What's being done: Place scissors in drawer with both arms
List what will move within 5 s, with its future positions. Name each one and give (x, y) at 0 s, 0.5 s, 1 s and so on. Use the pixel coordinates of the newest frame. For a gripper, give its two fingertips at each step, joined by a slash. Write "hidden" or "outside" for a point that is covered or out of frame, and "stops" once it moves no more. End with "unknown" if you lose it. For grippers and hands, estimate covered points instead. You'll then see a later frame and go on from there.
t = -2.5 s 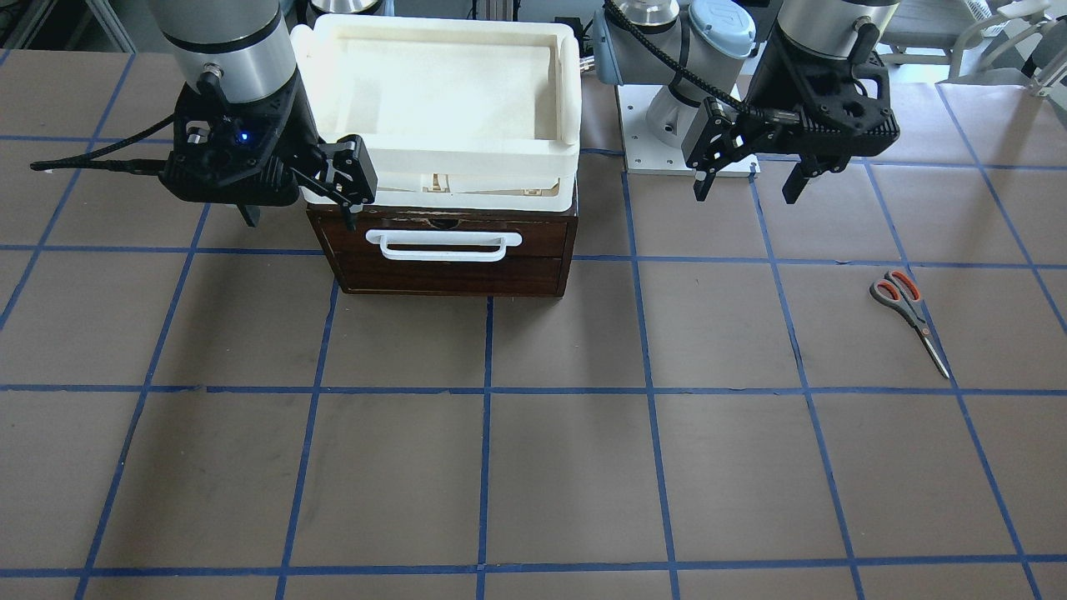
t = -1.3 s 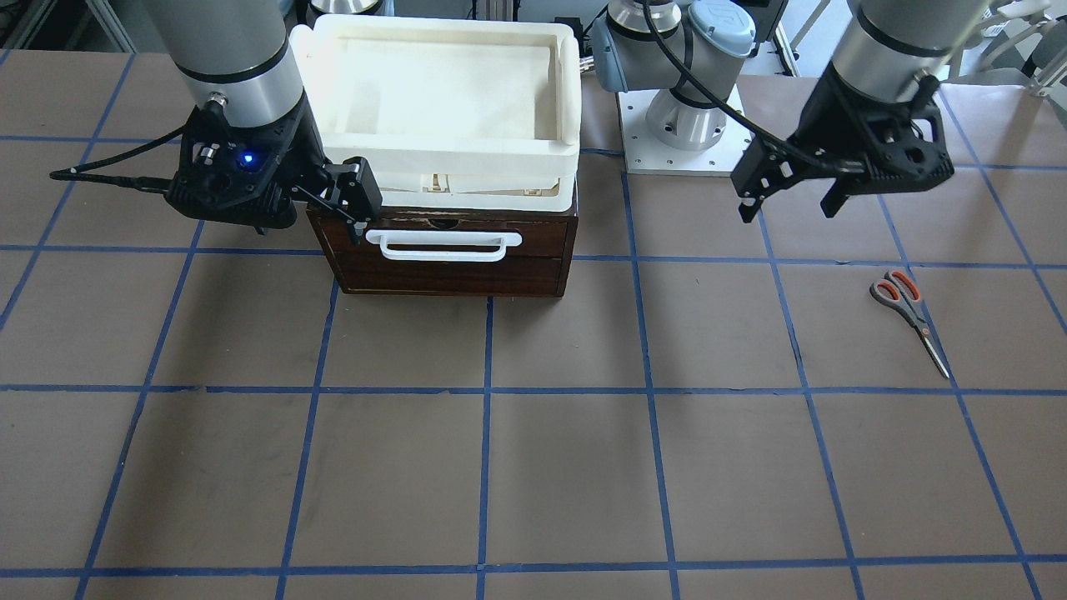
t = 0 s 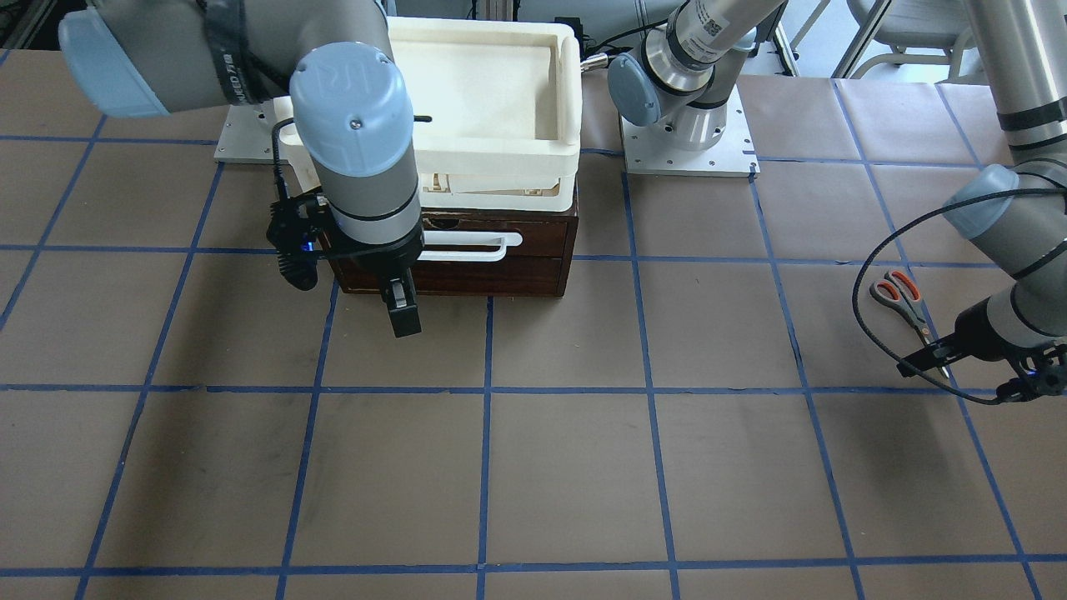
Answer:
scissors with orange and grey handles: (909, 315) (909, 315) (909, 315) (909, 315) (909, 315) (916, 313) (945, 306) (968, 299) (871, 307) (793, 295) (759, 259)
robot's left gripper: (949, 350)/(902, 370) (963, 338)/(917, 355) (943, 319)/(900, 334) (937, 317)/(902, 329) (924, 321)/(901, 329) (919, 323)/(906, 327) (947, 318)/(933, 322) (983, 311)/(966, 314) (897, 329)/(876, 329) (797, 311)/(773, 308) (773, 273)/(747, 269)
robot's right gripper: (405, 323)/(390, 258) (436, 320)/(433, 256) (444, 309)/(442, 245) (445, 304)/(443, 241) (449, 302)/(447, 239) (449, 301)/(447, 238) (450, 303)/(448, 241) (451, 305)/(449, 243) (451, 308)/(449, 246) (454, 315)/(450, 254) (457, 325)/(452, 263)

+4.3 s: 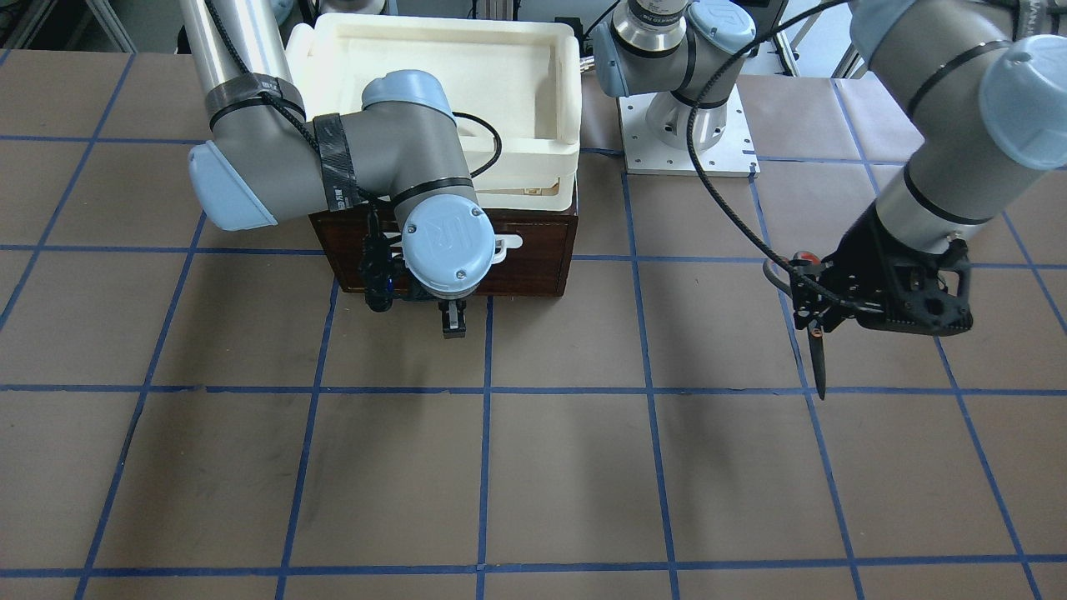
scissors with orange and grey handles: (809, 312) (765, 267) (755, 254) (749, 245) (743, 237) stops
wooden drawer with white handle: (445, 210) (445, 210) (445, 217) (444, 225) (444, 234) (442, 243) (441, 252) (440, 262) (439, 271) (438, 278) (438, 282)
robot's left gripper: (825, 326)/(802, 324) (781, 280)/(755, 276) (762, 262)/(736, 259) (759, 251)/(733, 247) stops
robot's right gripper: (452, 312)/(449, 251) (455, 320)/(451, 259) (458, 333)/(452, 271) (461, 345)/(450, 283) (462, 358)/(450, 295) (458, 369)/(445, 306) (449, 385)/(435, 321) (451, 398)/(437, 334) (448, 406)/(432, 341) (440, 417)/(424, 351) (442, 424)/(425, 357)

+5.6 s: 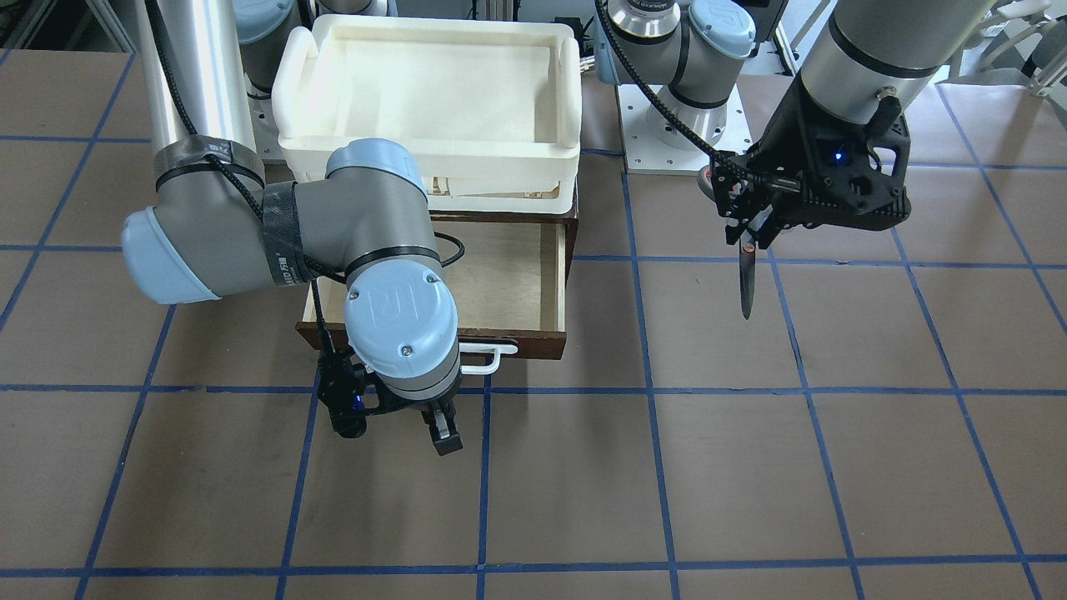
scissors with orange and grey handles: (742, 230) (742, 230) (742, 230) (742, 230) (742, 230) (743, 234) (743, 238) (697, 240) (644, 242) (570, 255) (493, 269)
robot's left gripper: (756, 243)/(730, 240) (756, 243)/(730, 239) (757, 242)/(731, 239) (757, 242)/(731, 238) (757, 242)/(731, 238) (750, 248)/(724, 242) (743, 251)/(721, 236) (722, 255)/(711, 234) (628, 253)/(624, 232) (493, 278)/(493, 257) (436, 285)/(438, 266)
robot's right gripper: (444, 427)/(425, 361) (446, 436)/(426, 369) (447, 444)/(427, 378) (445, 448)/(424, 381) (405, 439)/(369, 373) (325, 403)/(260, 353) (277, 343)/(189, 318) (294, 309)/(203, 299) (307, 292)/(217, 286) (298, 273)/(208, 266) (245, 280)/(152, 274)

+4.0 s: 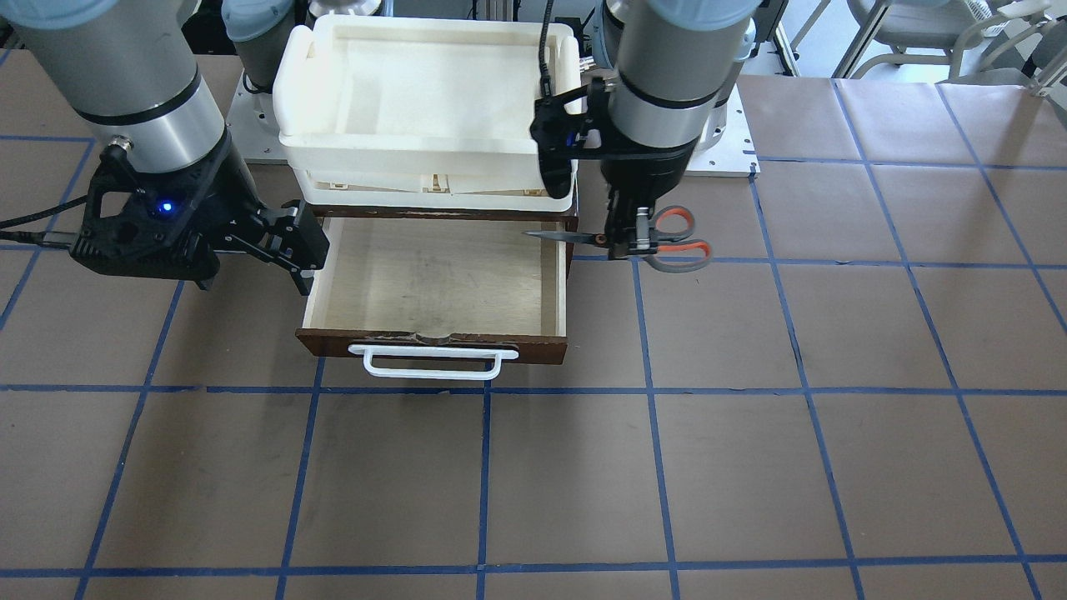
scissors with orange and grey handles: (640, 242) (564, 256) (487, 270) (450, 280) (452, 286) (454, 292) stops
robot's left gripper: (616, 255)/(613, 234) (484, 279)/(485, 259) (434, 285)/(436, 266) (430, 283)/(433, 264) (432, 280)/(435, 261) (430, 294)/(439, 240) (430, 299)/(439, 236) (500, 280)/(485, 213) (658, 258)/(581, 206) (740, 229)/(650, 221) (764, 179)/(681, 182)
robot's right gripper: (307, 289)/(216, 283) (297, 273)/(206, 266) (242, 281)/(149, 275) (230, 285)/(137, 279) (231, 285)/(139, 278) (232, 285)/(141, 277) (228, 282)/(136, 274) (230, 270)/(138, 258) (278, 251)/(187, 240) (298, 242)/(206, 233) (298, 243)/(207, 234)

